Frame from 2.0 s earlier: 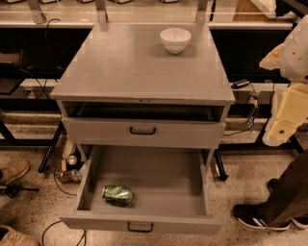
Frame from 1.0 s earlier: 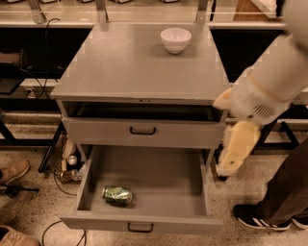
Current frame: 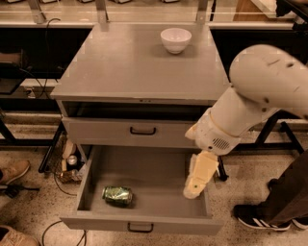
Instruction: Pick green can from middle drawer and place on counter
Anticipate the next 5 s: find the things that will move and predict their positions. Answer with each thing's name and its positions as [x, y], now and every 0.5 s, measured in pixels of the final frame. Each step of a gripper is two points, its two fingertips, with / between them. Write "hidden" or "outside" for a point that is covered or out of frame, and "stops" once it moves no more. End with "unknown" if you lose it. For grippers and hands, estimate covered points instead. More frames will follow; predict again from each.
robot gripper: [188, 196]/[185, 135] [175, 204]/[180, 152] [165, 211]/[175, 167] [157, 208]/[168, 165] [149, 204]/[161, 163] [141, 202]/[154, 163] [134, 203]/[147, 164] [127, 205]/[141, 166] [121, 205]/[134, 167] [116, 206]/[129, 168] [115, 203]/[124, 175]

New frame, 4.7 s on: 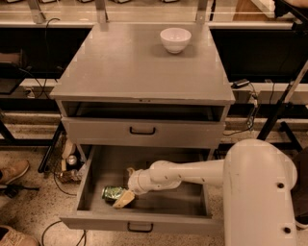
green can: [117, 195] [118, 192] [120, 191] [125, 189] [137, 181] [146, 175] [152, 169] [160, 160] [176, 143] [186, 122] [191, 107]
robot gripper: [115, 207]/[128, 169] [115, 202]/[122, 178] [117, 200]/[123, 182] [123, 198]/[129, 180] [135, 191]/[140, 172] [146, 186]/[149, 165] [151, 181]/[154, 159] [159, 172]/[161, 149] [175, 156]/[177, 131] [185, 136]/[186, 109] [191, 122]/[192, 94]

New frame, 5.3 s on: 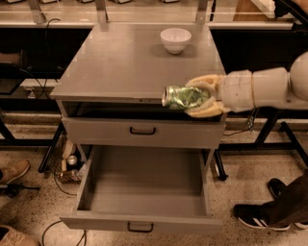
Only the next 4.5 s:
green can: [186, 98] [182, 82] [176, 73] [169, 67] [160, 64] [153, 65] [148, 66] stops
robot gripper: [186, 112]/[187, 84] [183, 96]/[183, 69] [176, 86]/[178, 61] [169, 79]/[172, 56] [160, 75]/[165, 54] [153, 76]/[159, 56] [149, 76]/[154, 56] [148, 77]/[153, 55] [148, 81]/[154, 51] [148, 83]/[155, 49]

